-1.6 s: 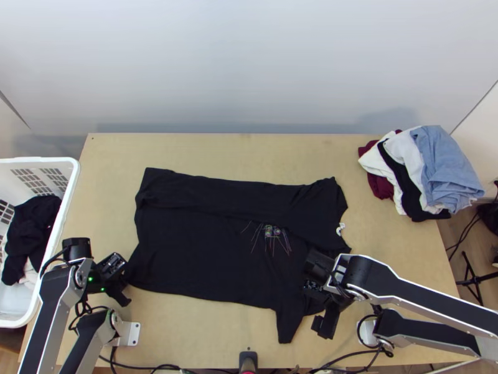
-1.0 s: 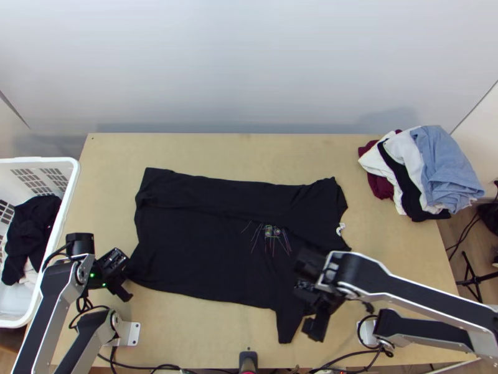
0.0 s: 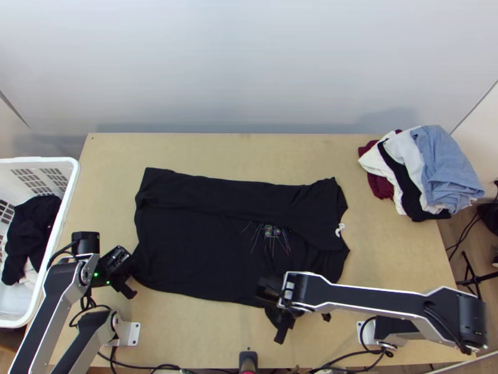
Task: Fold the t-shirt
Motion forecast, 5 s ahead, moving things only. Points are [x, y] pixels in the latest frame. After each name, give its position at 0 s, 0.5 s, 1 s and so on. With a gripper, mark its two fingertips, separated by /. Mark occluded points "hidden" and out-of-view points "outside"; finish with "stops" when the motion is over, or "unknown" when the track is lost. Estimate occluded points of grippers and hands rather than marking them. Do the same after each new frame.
black printed t-shirt: [241, 240] [241, 230] [243, 219] [246, 208] [247, 203] [246, 203] [246, 203] [246, 203] [251, 204] [258, 203] [269, 203]
robot's left gripper: [131, 273]/[131, 273] [129, 268]/[129, 268] [122, 244]/[122, 244] [119, 189]/[119, 189] [132, 170]/[149, 177] [121, 181]/[145, 188] [127, 192]/[150, 194] [146, 194]/[165, 191] [169, 197]/[172, 197] [181, 177]/[182, 177] [221, 166]/[222, 166]
robot's right gripper: [283, 317]/[284, 313] [288, 302]/[288, 301] [311, 240]/[311, 239] [327, 192]/[328, 191] [327, 191]/[329, 188] [326, 171]/[345, 148] [350, 156]/[380, 131] [361, 177]/[395, 152] [362, 185]/[396, 162] [354, 201]/[388, 182] [350, 223]/[382, 207]

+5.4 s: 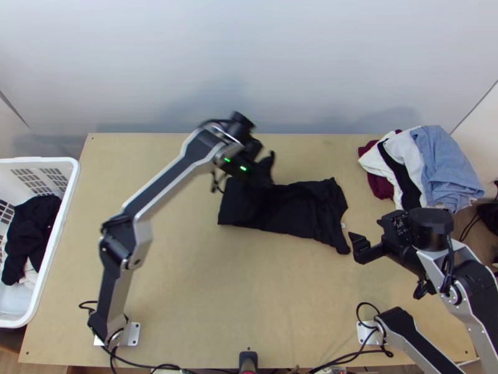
black printed t-shirt: [281, 206] [293, 209] [300, 211] [300, 211] [300, 211] [300, 211] [303, 211] [308, 210] stops
robot's left gripper: [267, 184]/[267, 184] [314, 201]/[314, 202] [328, 202]/[347, 218] [268, 175]/[289, 188] [225, 171]/[248, 183] [202, 178]/[226, 187] [196, 180]/[220, 188] [202, 183]/[226, 192] [203, 184]/[227, 194] [191, 187]/[215, 195] [174, 193]/[199, 201]
robot's right gripper: [347, 232]/[378, 219] [350, 239]/[381, 229] [351, 244]/[382, 235] [342, 240]/[370, 235] [325, 228]/[346, 225] [316, 214]/[316, 214] [318, 206]/[318, 206] [343, 200]/[343, 200] [356, 206]/[364, 205] [344, 228]/[367, 231] [339, 246]/[362, 253]

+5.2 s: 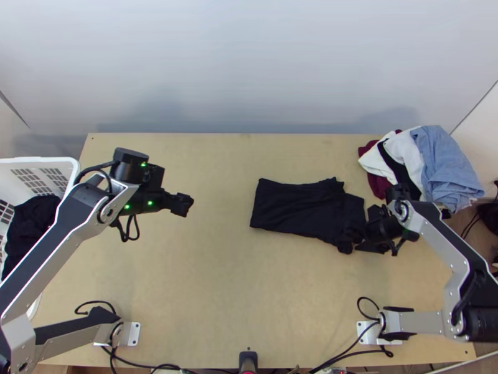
black printed t-shirt: [308, 210] [298, 205] [294, 196] [321, 160] [369, 98] [453, 84] [476, 114] [477, 117] [475, 111] [462, 114] [447, 139]
robot's left gripper: [169, 194]/[195, 202] [163, 194]/[188, 201] [161, 193]/[187, 199] [153, 198]/[179, 203] [139, 205]/[166, 211] [136, 211]/[163, 216] [136, 213]/[162, 219] [132, 218]/[159, 223] [130, 220]/[157, 225] [129, 226]/[156, 231] [130, 226]/[157, 231]
robot's right gripper: [336, 240]/[357, 249] [324, 219]/[342, 229] [311, 202]/[313, 203] [339, 140]/[341, 140] [379, 64]/[381, 64] [478, 44]/[481, 45] outside outside outside outside [467, 140]/[470, 141]

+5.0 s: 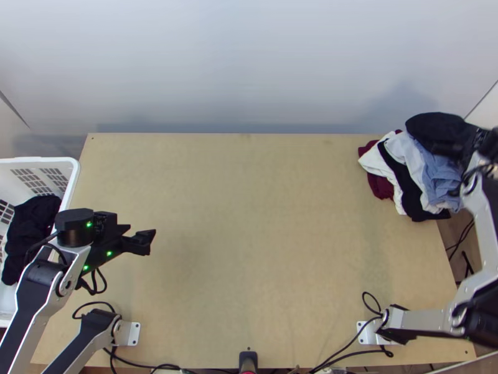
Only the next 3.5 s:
black printed t-shirt: [447, 139] [449, 150] [452, 152] [457, 157] hidden hidden hidden hidden
robot's left gripper: [130, 226]/[157, 231] [131, 227]/[157, 233] [130, 229]/[157, 235] [127, 229]/[154, 233] [109, 224]/[137, 224] [110, 228]/[137, 229] [119, 230]/[144, 232] [119, 231]/[143, 232]
robot's right gripper: [467, 140]/[470, 141] [446, 175]/[449, 176] [437, 170]/[474, 175] [403, 185]/[443, 187] [353, 228]/[385, 220] [328, 253]/[351, 237] stops

